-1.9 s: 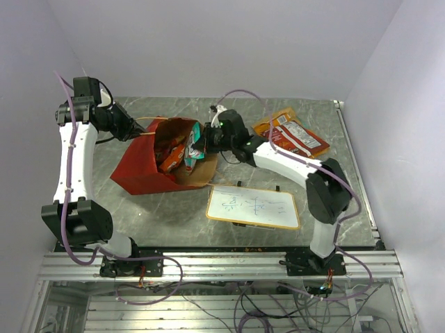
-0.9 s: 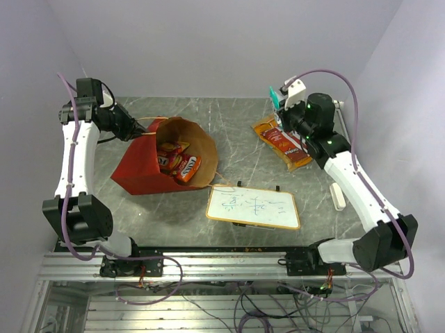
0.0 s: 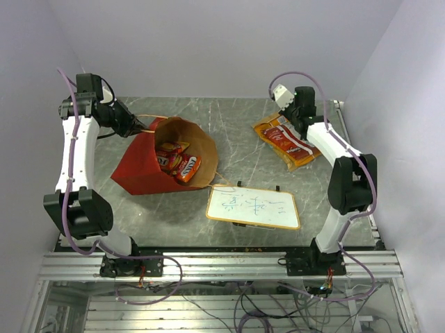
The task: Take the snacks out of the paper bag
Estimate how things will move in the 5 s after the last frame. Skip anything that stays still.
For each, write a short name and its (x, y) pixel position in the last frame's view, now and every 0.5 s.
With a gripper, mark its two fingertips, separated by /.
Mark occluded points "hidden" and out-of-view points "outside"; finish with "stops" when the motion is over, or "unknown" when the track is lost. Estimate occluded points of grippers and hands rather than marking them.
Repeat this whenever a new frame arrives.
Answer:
teal snack packet: hidden (289, 128) (285, 130) (281, 132) stops
orange Fox's candy packet: (186, 167) (186, 167) (186, 168) (186, 168) (185, 168) (185, 169) (184, 170) (183, 170) (182, 170) (182, 166) (177, 156)
yellow candy packet: (176, 147) (176, 147) (176, 147) (176, 147) (176, 147) (177, 148) (177, 148) (176, 148) (176, 148) (176, 148) (168, 153)
robot's left gripper: (149, 129)/(149, 129) (149, 129)/(149, 129) (151, 129)/(151, 129) (153, 131)/(153, 131) (153, 134)/(153, 134) (154, 133)/(154, 133) (154, 135)/(154, 135) (154, 139)/(154, 139) (154, 142)/(154, 142) (151, 151)/(151, 151) (141, 135)/(141, 135)
robot's right gripper: (296, 114)/(297, 113) (279, 136)/(280, 135) (271, 143)/(274, 139) (248, 135)/(258, 130) (200, 159)/(209, 157) (193, 166)/(204, 167) (184, 167)/(197, 173) (181, 171)/(193, 177) (180, 174)/(191, 180) (187, 173)/(188, 173) (182, 151)/(183, 151)

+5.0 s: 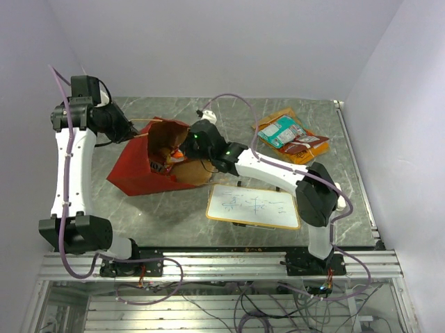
red paper bag: (159, 158) (160, 157) (161, 157) (162, 158) (162, 158) (162, 158) (162, 157) (157, 153) (149, 144) (154, 157) (155, 162)
teal snack packet: (282, 131) (282, 131) (281, 131) (279, 131) (278, 131) (277, 130) (272, 130) (268, 128) (272, 126) (269, 128) (267, 129)
orange Fox's candy packet: (177, 155) (183, 138) (218, 133) (260, 131) (296, 131) (297, 140) (293, 141) (291, 141) (297, 138) (293, 139) (292, 140)
small red snack packet: (167, 178) (166, 177) (165, 177) (165, 177) (165, 178) (165, 178) (165, 177) (159, 169) (146, 153) (145, 176) (145, 181)
orange Fox's candy packet: (159, 164) (159, 161) (160, 161) (160, 161) (161, 161) (161, 161) (160, 161) (158, 155) (153, 145) (151, 156) (153, 159)
yellow candy packet: (167, 153) (169, 152) (170, 152) (172, 152) (173, 152) (173, 152) (173, 152) (170, 149) (163, 143) (168, 150) (171, 154)
robot's left gripper: (141, 134)/(141, 134) (134, 120)/(134, 120) (137, 118)/(137, 118) (141, 114)/(141, 114) (146, 114)/(146, 114) (147, 115)/(147, 115) (143, 115)/(143, 115) (122, 102)/(122, 102) (143, 91)/(143, 91) (140, 129)/(140, 129) (148, 134)/(148, 134)
robot's right gripper: (181, 148)/(182, 148) (183, 136)/(184, 136) (226, 117)/(227, 116) (285, 107)/(286, 107) (304, 120)/(305, 120) (310, 143)/(311, 144) (302, 141)/(322, 148) (242, 144)/(258, 142) (216, 163)/(227, 160) (203, 176)/(208, 160) (179, 196)/(175, 179)

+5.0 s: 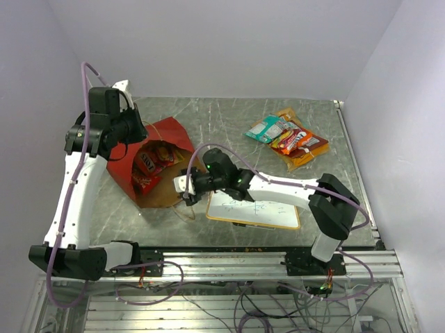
small red snack packet: (145, 182) (149, 184) (150, 185) (150, 185) (153, 186) (178, 172) (220, 150) (261, 124) (281, 124) (281, 133) (256, 137)
robot's left gripper: (148, 133)/(148, 133) (152, 137)/(152, 137) (152, 140)/(152, 140) (154, 143)/(154, 143) (154, 138)/(154, 138) (153, 134)/(153, 134) (153, 131)/(153, 131) (155, 131)/(155, 131) (156, 131)/(156, 131) stops
robot's right gripper: (178, 196)/(174, 180) (163, 196)/(158, 177) (158, 197)/(155, 184) (152, 187)/(151, 182) (160, 187)/(160, 185) (184, 169)/(185, 168) (234, 157)/(235, 156) (268, 126)/(269, 126) (289, 126)/(289, 127) (297, 134)/(304, 139) (254, 127)/(265, 124)

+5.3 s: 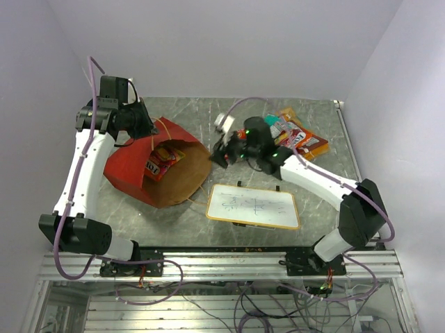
small red snack packet: (243, 139) (235, 144) stops
orange Fox's candy packet: (158, 163) (158, 163) (156, 164) hidden hidden (160, 166) (169, 169) (195, 160) (233, 135) (272, 121) (281, 130)
robot's left gripper: (158, 131)/(158, 131) (157, 134)/(157, 134) (155, 138)/(155, 138) (156, 139)/(156, 139) (155, 142)/(155, 142) (153, 140)/(153, 140) (153, 133)/(153, 133) (157, 135)/(157, 135) stops
robot's right gripper: (210, 156)/(217, 144) (180, 188)/(177, 171) (172, 182)/(166, 167) (166, 176)/(162, 162) (162, 169)/(161, 166) (165, 169)/(165, 167) (174, 167)/(174, 166) (192, 166)/(193, 164) (247, 131)/(248, 130) (275, 107)/(275, 107) (305, 136)/(308, 139)

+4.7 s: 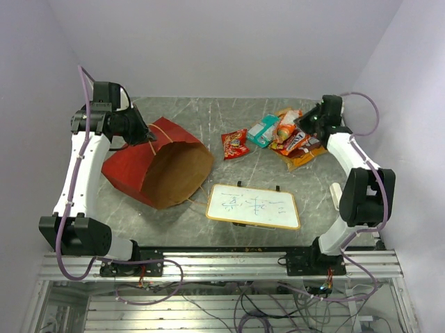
orange Fox's candy packet: (286, 126) (276, 133) (268, 138) stops
robot's left gripper: (156, 138)/(156, 138) (156, 137)/(156, 137) (151, 143)/(151, 143) (146, 150)/(146, 150) (153, 148)/(153, 148) (155, 149)/(155, 149) (158, 149)/(158, 149) (162, 148)/(162, 148) (165, 147)/(165, 147) (165, 147)/(165, 147) (159, 143)/(159, 143)
robot's right gripper: (295, 120)/(296, 121) (312, 129)/(322, 140) (253, 123)/(266, 121) (194, 187)/(194, 169) (167, 197)/(163, 179) (156, 193)/(152, 175) (150, 187)/(146, 169) (143, 178)/(139, 161) (138, 175)/(136, 168) (139, 172)/(139, 170) (150, 173)/(149, 172)

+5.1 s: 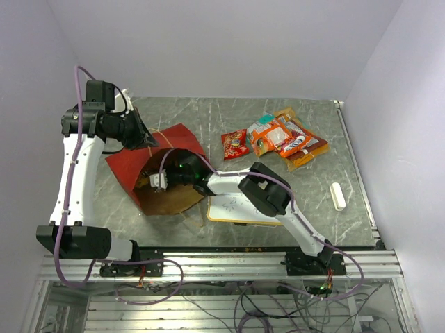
red paper bag: (161, 170) (160, 168) (161, 168) (162, 168) (162, 168) (162, 166) (164, 163) (165, 154) (170, 131) (178, 141) (167, 142)
small red snack packet: (235, 144) (235, 144) (235, 144) (235, 144) (235, 144) (235, 144) (233, 144) (226, 144) stops
orange Fox's candy packet: (270, 136) (270, 136) (269, 136) (268, 137) (267, 137) (266, 138) (264, 141) (257, 148) stops
yellow candy packet: (145, 181) (156, 180) (188, 167) (239, 141) (281, 120) (285, 132) (271, 151) (264, 176) stops
robot's left gripper: (158, 143)/(158, 143) (157, 138)/(157, 138) (158, 137)/(158, 137) (157, 136)/(157, 136) (157, 133)/(157, 133) (157, 130)/(157, 130) (159, 124)/(159, 124) (165, 106)/(165, 106) (159, 66)/(159, 66) (142, 116)/(142, 116) (118, 128)/(118, 128)
robot's right gripper: (152, 173)/(152, 172) (165, 178)/(165, 176) (197, 179)/(197, 178) (252, 146)/(253, 144) (286, 126)/(287, 126) (286, 137)/(287, 138) (287, 127)/(296, 134) (281, 123)/(292, 128) (274, 121)/(287, 125) (269, 121)/(282, 124) (254, 124)/(276, 125)

